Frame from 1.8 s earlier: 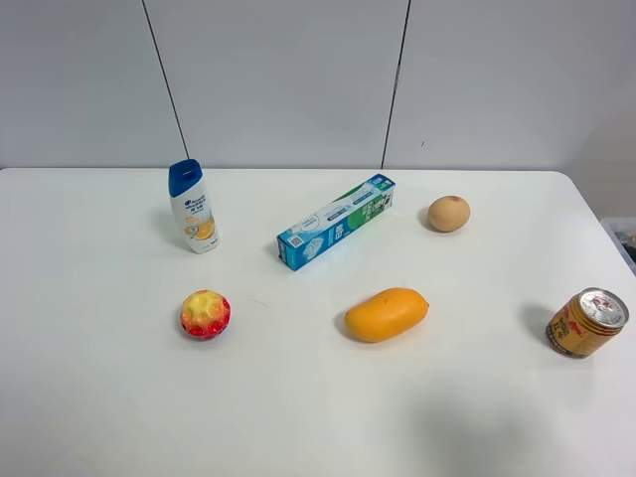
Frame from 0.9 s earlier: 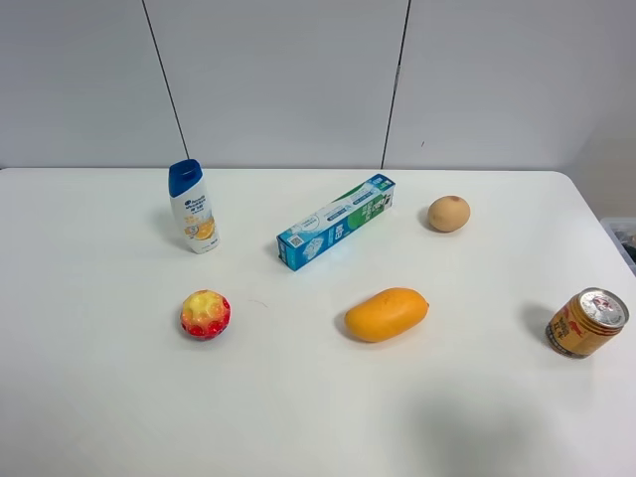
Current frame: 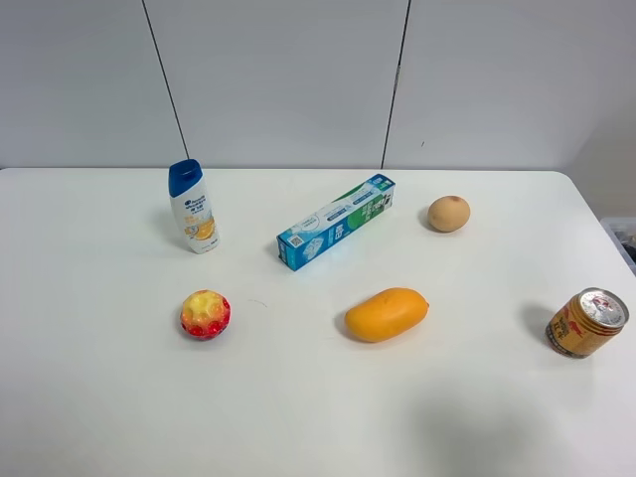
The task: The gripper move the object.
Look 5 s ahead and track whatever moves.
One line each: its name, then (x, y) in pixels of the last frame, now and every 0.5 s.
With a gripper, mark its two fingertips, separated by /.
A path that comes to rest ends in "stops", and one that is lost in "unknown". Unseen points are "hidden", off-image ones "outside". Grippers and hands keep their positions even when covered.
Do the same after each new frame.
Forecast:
round tan fruit: (448, 214) (448, 214) (448, 214) (448, 214) (448, 214) (448, 214) (448, 214) (448, 214) (450, 212) (460, 177) (429, 164)
black robot gripper: outside outside outside (521, 178)/(604, 175) (454, 195)/(518, 187) (435, 212)/(495, 205) (426, 220)/(483, 214) (420, 224)/(475, 220) (434, 220)/(469, 214) (443, 187)/(481, 177) (411, 175)/(450, 161)

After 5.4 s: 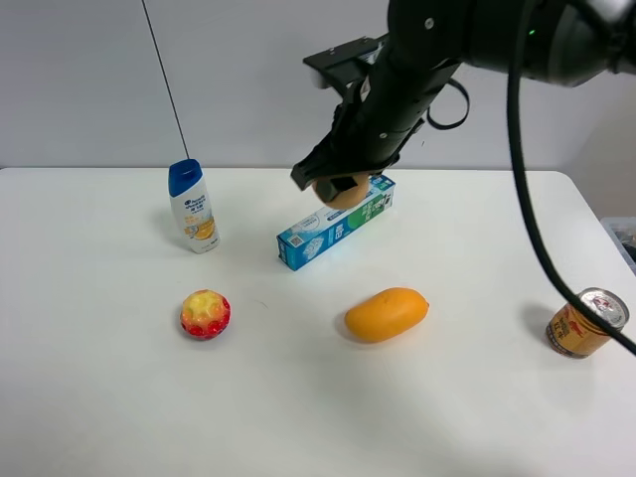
round tan fruit: (342, 185) (311, 257) (294, 280) (277, 302) (278, 307) stops
black robot gripper: (326, 200)/(360, 181) (298, 273)/(324, 252) (283, 297)/(307, 275) (268, 319)/(291, 297) (271, 325)/(294, 301) (274, 331)/(296, 304) (265, 333)/(299, 291) (312, 256)/(347, 219) outside outside outside

